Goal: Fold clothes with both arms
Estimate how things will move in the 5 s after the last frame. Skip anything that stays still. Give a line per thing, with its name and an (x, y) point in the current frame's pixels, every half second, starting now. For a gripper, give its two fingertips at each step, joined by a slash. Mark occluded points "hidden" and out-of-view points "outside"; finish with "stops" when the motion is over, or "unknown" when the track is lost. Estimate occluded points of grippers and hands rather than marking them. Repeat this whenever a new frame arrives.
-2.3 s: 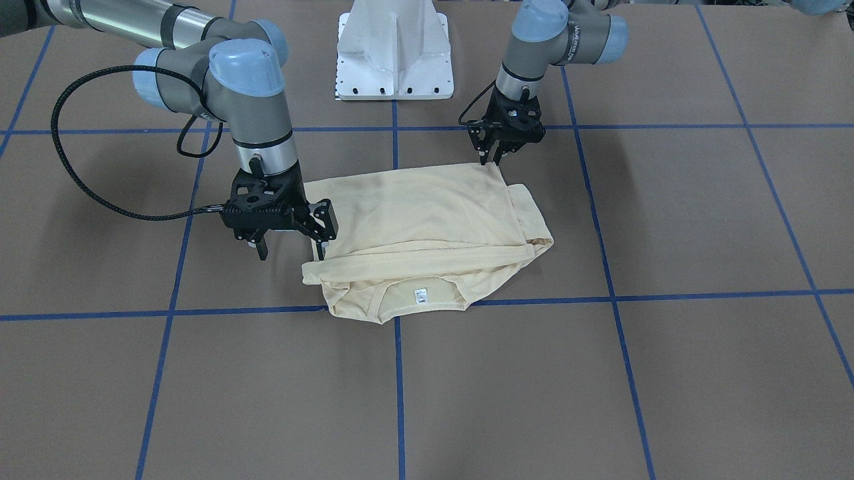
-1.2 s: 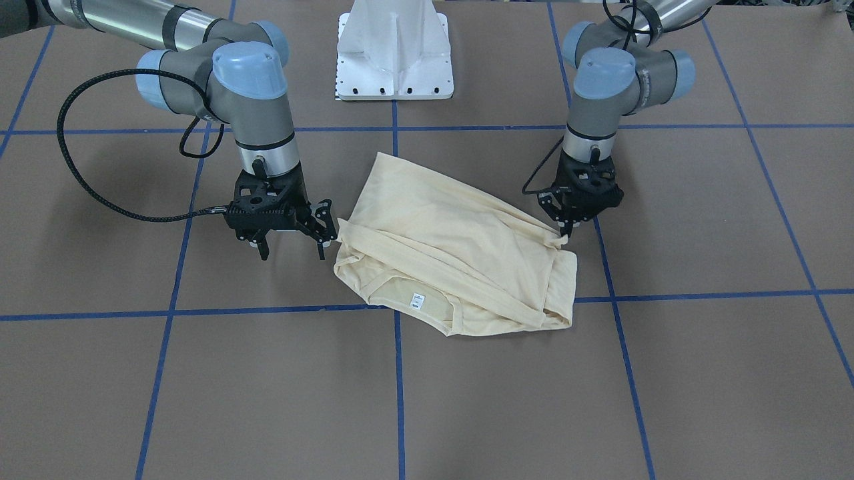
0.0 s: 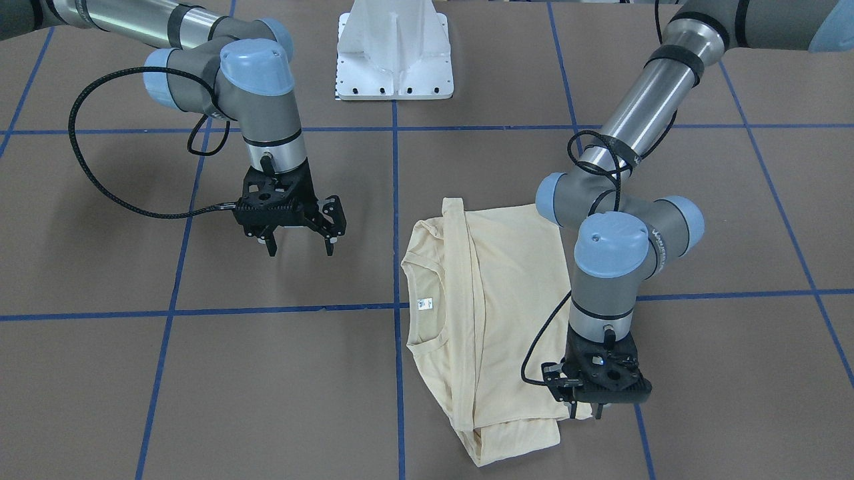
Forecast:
cream T-shirt: (494, 324) (494, 324) (494, 324) (494, 324) (494, 324) (482, 318) (450, 301) (418, 284) (413, 279) (409, 276) (404, 272)
robot's left gripper: (610, 401)/(575, 397) (636, 350)/(581, 339) (637, 344)/(582, 334) (636, 343)/(581, 333) stops
robot's right gripper: (340, 253)/(289, 253) (403, 270)/(357, 262) (418, 267)/(392, 262) (416, 264)/(397, 261) (416, 263)/(397, 259) (411, 261)/(403, 260) (399, 257)/(399, 257) (327, 226)/(326, 226) (315, 210)/(314, 210) (320, 202)/(319, 202) (338, 213)/(306, 212)

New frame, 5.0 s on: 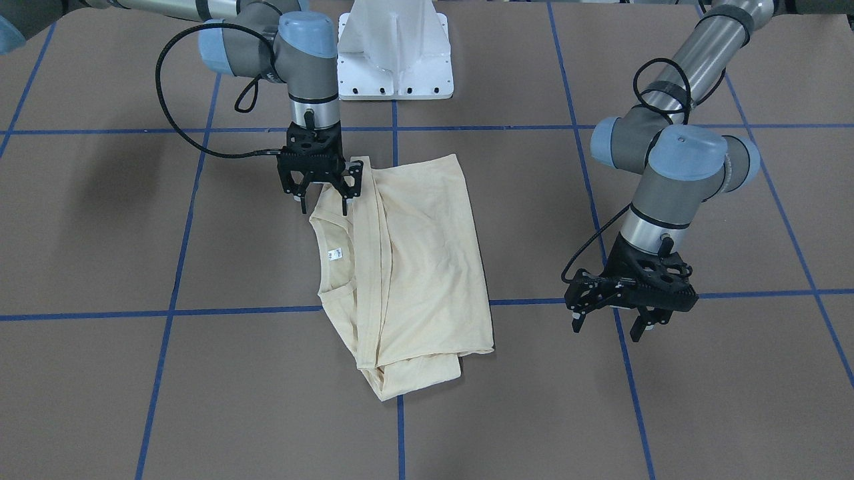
robot's right gripper: (341, 214)/(307, 213) (400, 236)/(354, 232) (393, 240)/(348, 235) (383, 243)/(338, 239) (361, 252)/(316, 249) (310, 251)/(261, 250) (344, 237)/(294, 236) (396, 246)/(349, 241) (389, 252)/(345, 246) (380, 252)/(336, 245) (365, 249)/(322, 243)

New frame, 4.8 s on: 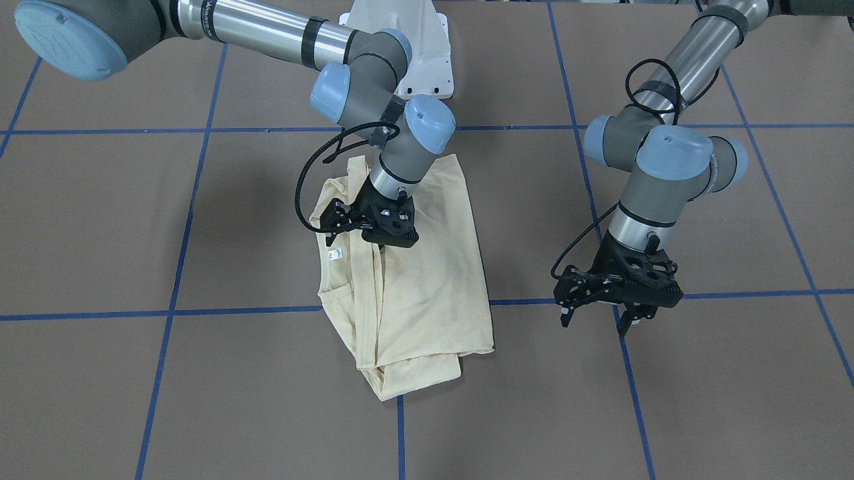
robot's right gripper: (372, 250)/(329, 244) (354, 249)/(311, 243) (301, 242)/(256, 237) (315, 229)/(266, 227) (385, 256)/(335, 258) (385, 302)/(334, 303) (366, 317)/(316, 317) (364, 317)/(314, 316) (351, 314)/(302, 313) (298, 319)/(246, 318) (278, 313)/(223, 314)

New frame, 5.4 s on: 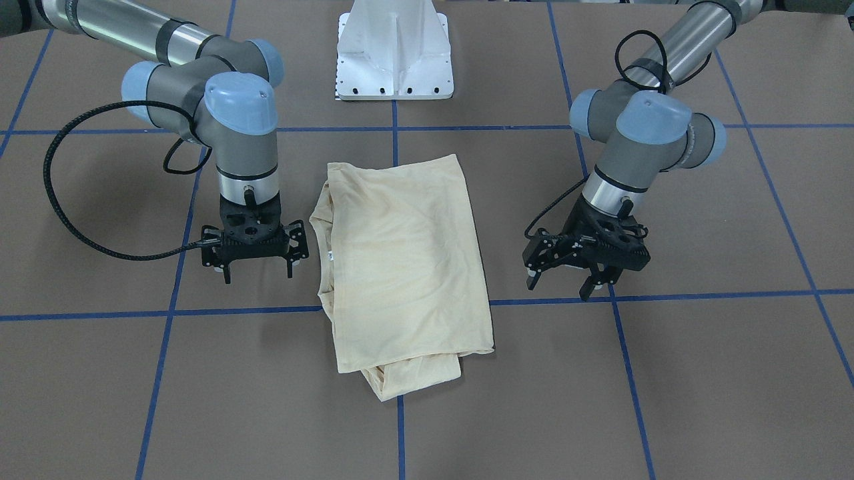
robot's left gripper: (581, 300)/(533, 289) (499, 206)/(458, 189) (475, 169)/(436, 158) (478, 171)/(444, 166) (463, 166)/(445, 164) (461, 163)/(444, 161) (459, 162)/(446, 161) (453, 161)/(452, 161) stops
robot's right gripper: (286, 278)/(230, 283) (295, 228)/(242, 234) (305, 186)/(254, 192) (309, 181)/(259, 187) (309, 181)/(259, 187) (310, 180)/(260, 186) (310, 180)/(261, 186) (319, 174)/(271, 180) (342, 171)/(300, 169) (347, 186)/(313, 183) (348, 195)/(319, 192)

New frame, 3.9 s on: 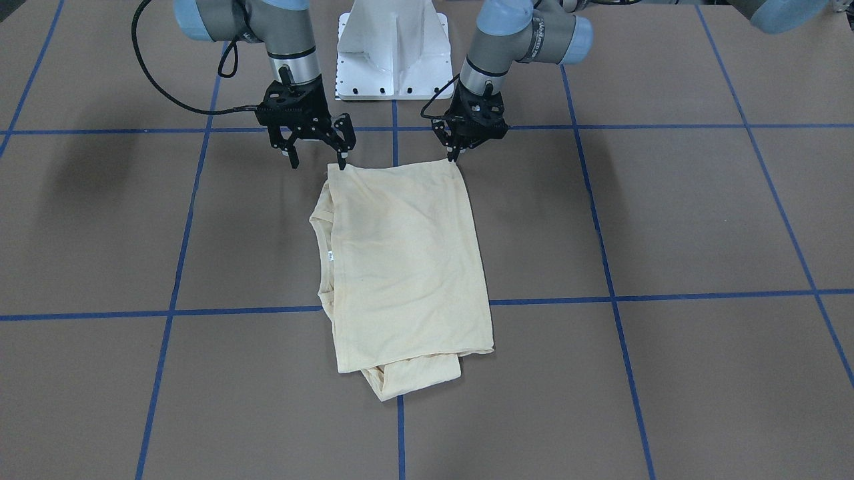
cream T-shirt: (403, 273) (403, 273) (403, 273) (403, 273) (403, 273) (403, 273) (403, 273) (397, 256) (386, 220) (375, 185) (370, 186)
robot's left gripper: (452, 160)/(451, 160) (452, 160)/(451, 159) (451, 159)/(450, 159) (450, 159)/(450, 159) (450, 159)/(449, 159) (450, 159)/(449, 159) (449, 159)/(449, 159) (449, 159)/(449, 159) (445, 146)/(444, 146) (441, 92)/(440, 91) (442, 89)/(441, 89)
robot's right gripper: (340, 169)/(297, 168) (347, 185)/(312, 182) (349, 194)/(318, 191) (344, 200)/(318, 198) (342, 201)/(316, 198) (341, 201)/(318, 199) (340, 201)/(322, 199) (336, 200)/(335, 200) (340, 185)/(339, 185) (334, 89)/(333, 89) (319, 102)/(318, 102)

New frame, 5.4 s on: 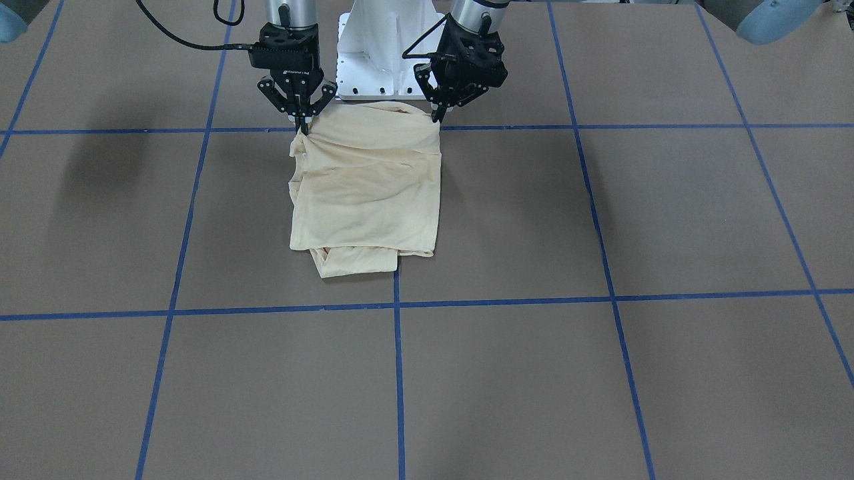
cream T-shirt: (366, 187) (365, 200) (364, 213) (363, 223) stops
robot's left gripper: (437, 122)/(436, 122) (436, 165)/(435, 165) (436, 205)/(436, 205) (443, 232)/(442, 232) (495, 245)/(458, 239) (540, 245)/(489, 231) (543, 245)/(492, 231) (543, 244)/(492, 231) (542, 244)/(491, 230) (541, 242)/(490, 229) (549, 235)/(497, 221)
robot's right gripper: (304, 136)/(302, 136) (307, 174)/(306, 174) (305, 201)/(304, 201) (297, 224)/(291, 223) (330, 228)/(282, 227) (364, 200)/(316, 200) (361, 202)/(330, 201) (367, 220)/(343, 219) (345, 283)/(320, 282) (362, 323)/(318, 323) (328, 305)/(272, 306)

